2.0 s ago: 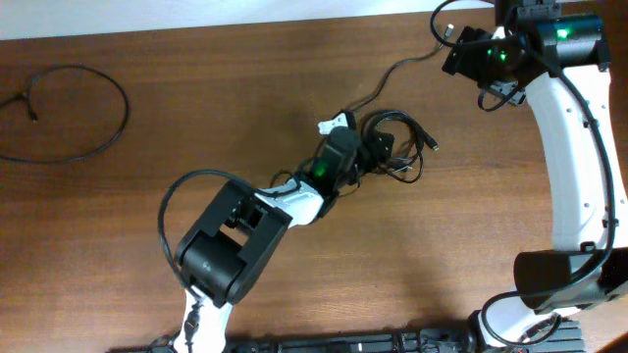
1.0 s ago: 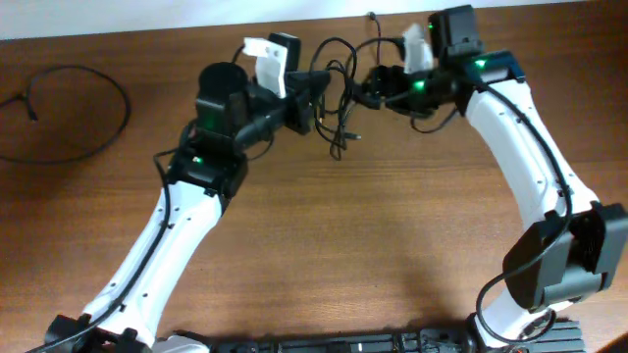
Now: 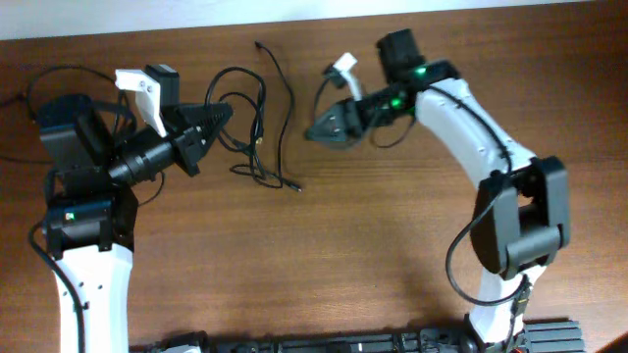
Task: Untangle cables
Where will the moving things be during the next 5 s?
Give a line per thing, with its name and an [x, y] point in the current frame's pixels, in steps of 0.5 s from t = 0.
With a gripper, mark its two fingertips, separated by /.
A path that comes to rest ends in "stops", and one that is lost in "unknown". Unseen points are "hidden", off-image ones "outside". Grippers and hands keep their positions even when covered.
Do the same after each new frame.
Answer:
long black cable: [243, 123] [270, 118] [252, 141] [198, 129] [142, 100] [140, 110] [138, 121] [159, 114] [185, 104] [209, 104] [227, 118]
short black cable with silver plug: [273, 132] [279, 110] [270, 140] [248, 146] [224, 134] [213, 140] [203, 146] [209, 142] [218, 136] [233, 133] [256, 135]
robot's left gripper: [228, 107]/[228, 107] [243, 126]/[243, 126] [223, 128]/[223, 128] [194, 72]/[194, 72] [95, 49]/[95, 49] [89, 47]/[89, 47] [92, 64]/[92, 64] [110, 9]/[110, 9] [148, 2]/[148, 2] [131, 0]/[131, 0] [220, 91]/[220, 91]
robot's right gripper: [305, 134]/[310, 130] [259, 80]/[278, 76] [429, 54]/[448, 67] [241, 166]/[255, 148] [351, 114]/[381, 116] [248, 169]/[278, 177] [345, 102]/[350, 104] [271, 122]/[283, 110] [183, 109]/[192, 100] [267, 111]/[292, 110] [235, 132]/[259, 157]

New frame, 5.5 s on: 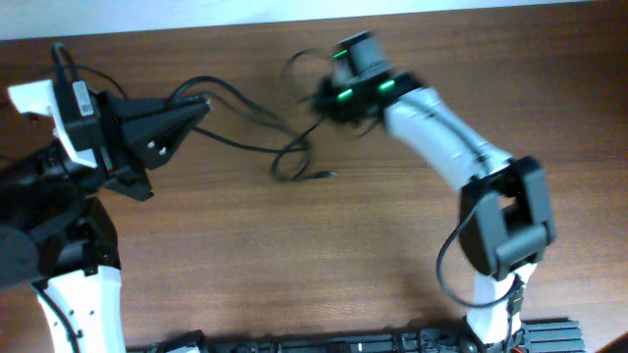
long black cable: [245, 132] [114, 143] [74, 203] [102, 243] [99, 240] [74, 231] stops
short black cable with silver plug: [280, 137] [352, 144] [384, 148] [387, 149] [387, 149] [387, 149] [378, 137] [255, 145] [252, 135] [197, 102] [192, 113]
robot's left gripper: [218, 104]/[218, 104] [1, 84]/[1, 84] outside [87, 258]/[80, 239] [38, 217]/[44, 163] [147, 150]/[187, 119] [145, 150]/[186, 121] [58, 152]/[99, 109] [231, 175]/[260, 141] [169, 52]/[169, 52] [151, 93]/[151, 93]
robot's right gripper: [290, 117]/[291, 117] [554, 134]/[554, 134] [484, 115]/[488, 118] [456, 113]/[462, 116] [429, 111]/[445, 118] [393, 140]/[429, 153] [395, 177]/[395, 177] [251, 96]/[256, 94] [402, 90]/[447, 107] [401, 90]/[446, 107] [400, 84]/[444, 102]

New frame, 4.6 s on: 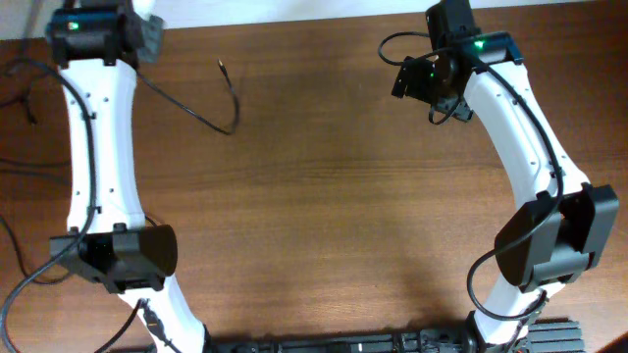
short black cable with silver plug: [182, 94] [194, 118] stops
robot's left gripper: [126, 32]/[126, 32] [167, 123]/[167, 123] [116, 133]/[158, 105] [36, 282]/[124, 260] outside outside [133, 223]/[192, 213] [164, 210]/[216, 206] stops
robot's right gripper: [401, 90]/[446, 107] [400, 83]/[444, 101] [373, 86]/[418, 99] [373, 87]/[418, 101] [373, 87]/[418, 101] [373, 87]/[418, 101] [373, 88]/[418, 101] [373, 88]/[418, 101] [373, 88]/[418, 101] [385, 84]/[430, 99] [388, 84]/[432, 100]

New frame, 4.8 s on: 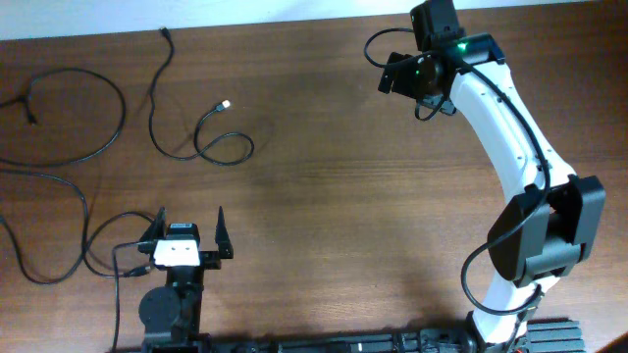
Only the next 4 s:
robot's right gripper: [387, 83]/[431, 99] [401, 98]/[449, 115] [405, 176]/[455, 181] [441, 199]/[495, 193] [432, 198]/[483, 190] [455, 189]/[506, 187] [455, 189]/[506, 187] [470, 188]/[525, 190] [473, 186]/[527, 192]

